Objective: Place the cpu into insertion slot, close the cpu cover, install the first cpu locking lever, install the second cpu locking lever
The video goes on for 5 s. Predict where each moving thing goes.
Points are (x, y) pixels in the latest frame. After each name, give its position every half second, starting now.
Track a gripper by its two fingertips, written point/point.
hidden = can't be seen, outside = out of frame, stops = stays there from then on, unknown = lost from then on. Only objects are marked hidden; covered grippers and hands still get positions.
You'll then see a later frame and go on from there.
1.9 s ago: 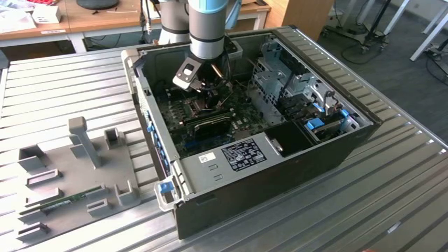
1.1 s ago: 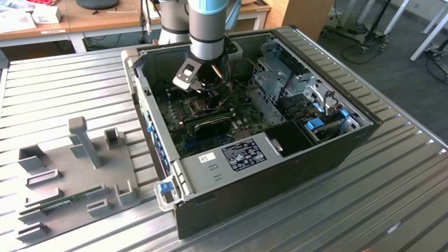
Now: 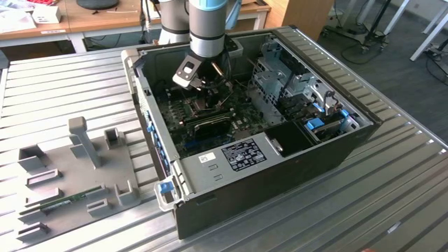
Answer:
gripper: (210, 109)/(203, 98) (210, 107)/(203, 95) (210, 104)/(203, 92) (210, 102)/(203, 91) (210, 101)/(203, 90) (210, 101)/(203, 90) (209, 100)/(204, 91) (208, 98)/(205, 94) stops

